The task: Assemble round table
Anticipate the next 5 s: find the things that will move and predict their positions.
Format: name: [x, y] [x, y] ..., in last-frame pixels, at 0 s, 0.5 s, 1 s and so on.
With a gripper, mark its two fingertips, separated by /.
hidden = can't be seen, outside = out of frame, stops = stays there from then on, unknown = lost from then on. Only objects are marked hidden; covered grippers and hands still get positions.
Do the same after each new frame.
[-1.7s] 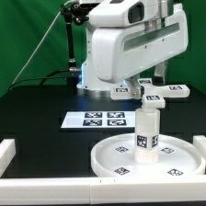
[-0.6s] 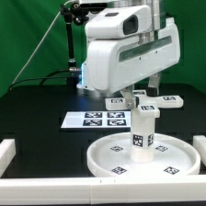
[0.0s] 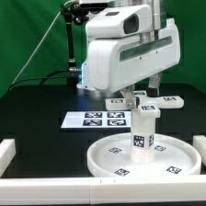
white cross-shaped table base: [145, 103] [145, 104] [146, 105] [147, 104] [147, 105] [148, 106] [150, 106] [148, 106] stops
white cylindrical table leg: [143, 136] [144, 136] [145, 136] [146, 136] stops
gripper: [136, 107]/[151, 99] [135, 107]/[153, 100] [132, 106]/[157, 101] [135, 105]/[160, 102] [136, 104]/[158, 104] [141, 103]/[155, 105] [150, 102]/[152, 106] [152, 100]/[153, 106] [152, 89]/[158, 93] [146, 90]/[174, 90] [142, 93]/[180, 88]

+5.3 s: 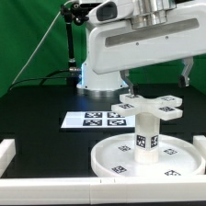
white cross-shaped table base: [148, 106] [148, 106] [148, 106] [148, 106] [148, 106] [148, 106] [147, 106] [147, 106] [146, 106] [145, 104] [144, 103]
gripper: [140, 94]/[180, 87] [141, 94]/[176, 85] [140, 99]/[160, 88] [143, 100]/[152, 90] [144, 106]/[149, 96] [144, 111]/[149, 100] [146, 110]/[150, 102] [141, 110]/[152, 102] [135, 109]/[156, 103] [133, 107]/[158, 102] [130, 105]/[156, 102]

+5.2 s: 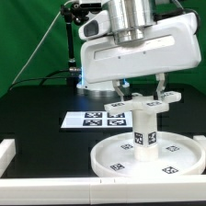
white cross-shaped table base: [144, 103] [146, 103] [146, 104] [145, 105] stops
gripper: [131, 104]/[156, 102] [137, 104]/[156, 103] [140, 103]/[149, 103] [147, 104]/[145, 106] [149, 94]/[147, 96] [148, 90]/[151, 90] [149, 88]/[180, 87] [145, 91]/[183, 86] [149, 92]/[185, 85] [151, 94]/[179, 85] [154, 98]/[168, 88]

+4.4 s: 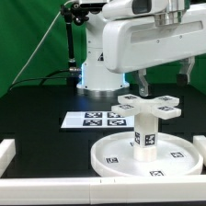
gripper: [150, 94]/[180, 85] [154, 98]/[169, 88] [155, 100]/[161, 90] [146, 103]/[152, 93] [146, 110]/[151, 98] [147, 111]/[152, 101] [146, 110]/[150, 102] [145, 110]/[150, 102] [138, 110]/[156, 103] [135, 109]/[159, 103] [134, 108]/[160, 105]

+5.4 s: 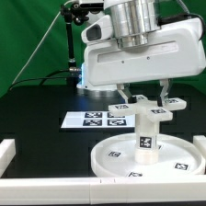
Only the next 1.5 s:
gripper: [136, 107]/[160, 106] [139, 107]/[159, 107] [145, 106]/[154, 108] [148, 105]/[152, 108]

